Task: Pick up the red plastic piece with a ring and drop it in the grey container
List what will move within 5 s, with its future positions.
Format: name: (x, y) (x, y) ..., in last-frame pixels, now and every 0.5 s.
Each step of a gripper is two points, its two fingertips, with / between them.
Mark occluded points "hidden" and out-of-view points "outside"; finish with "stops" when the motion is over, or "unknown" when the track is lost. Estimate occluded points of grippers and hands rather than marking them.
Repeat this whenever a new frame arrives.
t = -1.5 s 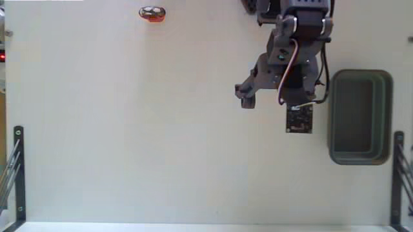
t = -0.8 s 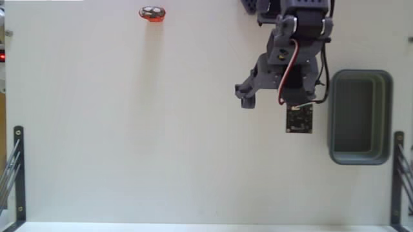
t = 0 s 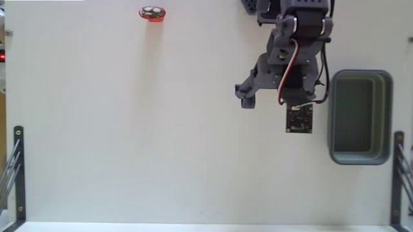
gripper: (281, 98)/(281, 46) (281, 98)/(281, 46) (281, 98)/(281, 46) (281, 98)/(281, 46) (281, 98)/(281, 46) (281, 98)/(281, 46) (281, 98)/(281, 46) (281, 98)/(281, 46) (270, 97)/(276, 46) (241, 90)/(262, 44) (213, 75)/(248, 38)

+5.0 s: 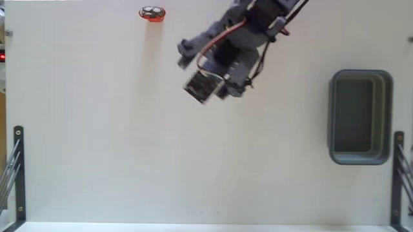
gripper: (213, 75)/(248, 38) (190, 52)/(235, 28) (175, 25)/(227, 16) (169, 7)/(223, 7) (169, 5)/(223, 6) (168, 2)/(223, 5) (168, 2)/(223, 5) (168, 2)/(223, 5) (168, 2)/(223, 5) (171, 3)/(226, 5) (168, 4)/(222, 6)

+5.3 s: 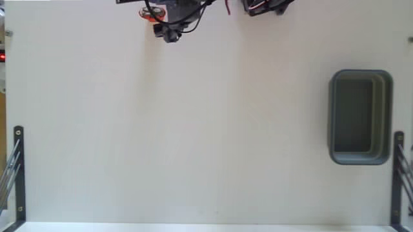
gripper: (161, 6)/(216, 8) (157, 7)/(213, 9) (156, 8)/(211, 10) (156, 9)/(210, 11) (156, 10)/(210, 12) stops

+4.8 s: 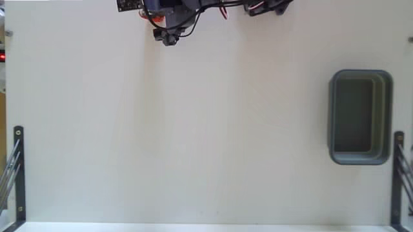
gripper: (160, 13)/(211, 14) (159, 14)/(210, 15) (160, 14)/(211, 15) (160, 14)/(210, 15) (160, 14)/(209, 16) (160, 15)/(207, 16) (159, 15)/(204, 16) (159, 15)/(201, 16) (159, 16)/(198, 17) (158, 16)/(195, 17) (158, 16)/(193, 17)

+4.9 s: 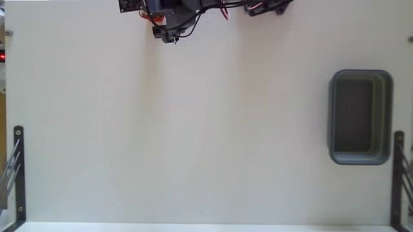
gripper: (158, 16)/(193, 17) (158, 16)/(190, 17) (158, 16)/(187, 17) (158, 16)/(184, 17) (157, 17)/(181, 17) (157, 17)/(178, 17) (157, 17)/(175, 17) (157, 17)/(172, 17) (157, 17)/(169, 17) (157, 17)/(166, 17) (157, 17)/(163, 17)

